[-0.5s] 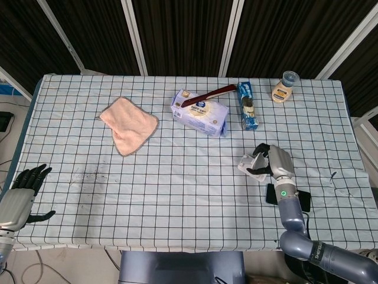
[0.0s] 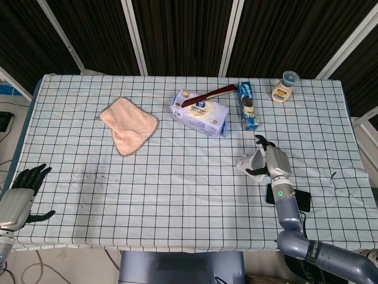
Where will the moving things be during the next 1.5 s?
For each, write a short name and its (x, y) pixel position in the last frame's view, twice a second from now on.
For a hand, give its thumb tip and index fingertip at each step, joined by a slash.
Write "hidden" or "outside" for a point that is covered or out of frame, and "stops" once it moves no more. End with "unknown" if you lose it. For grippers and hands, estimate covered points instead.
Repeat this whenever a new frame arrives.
left robot hand: (55, 212)/(51, 169) (54, 211)/(51, 168) (50, 208)/(47, 173) (39, 193)/(33, 194)
right robot hand: (246, 170)/(256, 143) (277, 189)/(287, 151) (305, 203)/(316, 166) (322, 201)/(333, 202)

